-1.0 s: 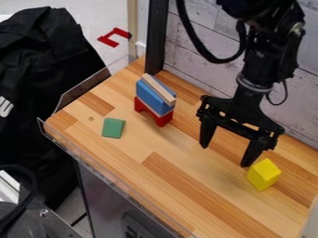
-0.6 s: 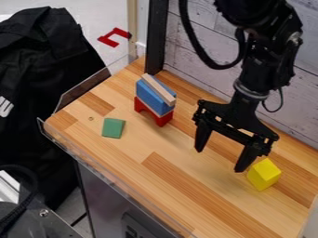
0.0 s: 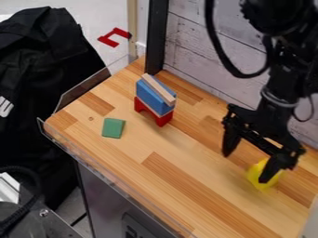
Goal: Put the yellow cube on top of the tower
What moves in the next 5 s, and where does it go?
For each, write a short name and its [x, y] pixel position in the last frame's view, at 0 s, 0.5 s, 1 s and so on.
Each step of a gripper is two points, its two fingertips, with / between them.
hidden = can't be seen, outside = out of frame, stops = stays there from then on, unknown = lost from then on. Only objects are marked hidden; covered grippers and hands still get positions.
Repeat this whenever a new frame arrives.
yellow cube: [264, 174] [264, 174] [264, 174] [264, 174] [264, 174] [258, 173] [239, 136] [201, 103] [180, 89] [164, 76] [157, 79]
black robot gripper: [226, 157]/[261, 182] [232, 158]/[266, 186] [239, 160]/[271, 189] [242, 162]/[272, 191] [236, 168]/[265, 195] [239, 173]/[261, 193] [221, 141]/[249, 153] [184, 116]/[216, 119] [166, 105]/[196, 100] [153, 93]/[180, 84] [148, 95]/[173, 86]

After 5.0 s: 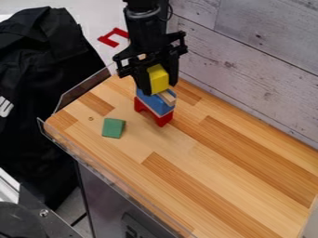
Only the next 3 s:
black robot gripper: [148, 95]/[173, 86] [148, 94]/[175, 85] [148, 93]/[176, 83] [144, 89]/[179, 79] [142, 78]/[176, 66] [168, 68]/[211, 68] [209, 89]/[259, 102]

